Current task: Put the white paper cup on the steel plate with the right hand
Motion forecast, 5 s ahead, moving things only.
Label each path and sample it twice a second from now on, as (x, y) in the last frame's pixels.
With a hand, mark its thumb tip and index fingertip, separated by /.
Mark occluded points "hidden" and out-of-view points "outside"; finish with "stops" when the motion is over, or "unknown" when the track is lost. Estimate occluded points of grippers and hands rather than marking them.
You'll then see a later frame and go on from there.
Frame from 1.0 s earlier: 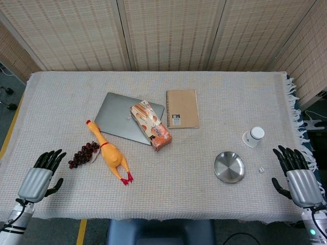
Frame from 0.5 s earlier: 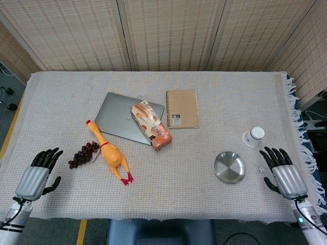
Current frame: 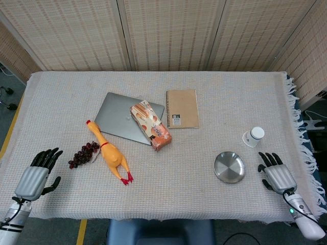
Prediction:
small white die: (261, 170) (261, 170) (262, 170) (257, 170) (236, 168) (222, 167) (222, 167) (222, 167) (222, 167) hidden hidden
white paper cup: (253, 137) (253, 137) (253, 137) (253, 137) (253, 137) (253, 137) (253, 137) (253, 138) (250, 142) (232, 153) (226, 162)
right robot hand: (263, 180)/(259, 170) (264, 175)/(260, 165) (262, 174)/(260, 167) (257, 173)/(255, 167) (241, 170)/(237, 160) (245, 159)/(238, 134) (255, 146)/(250, 124) (251, 144)/(248, 130) (245, 144)/(245, 138) (229, 157)/(229, 151) (222, 167)/(220, 160)

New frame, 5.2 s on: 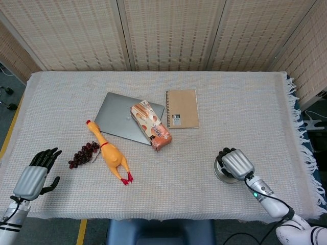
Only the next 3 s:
white paper cup: (227, 164) (226, 163) (229, 166) (231, 168) (231, 167) (234, 155) (259, 146)
right robot hand: (222, 169)/(220, 162) (221, 167)/(218, 159) (224, 172)/(221, 163) (225, 173)/(223, 164) (225, 173)/(223, 163) (228, 158)/(229, 150) (251, 147)/(253, 140)

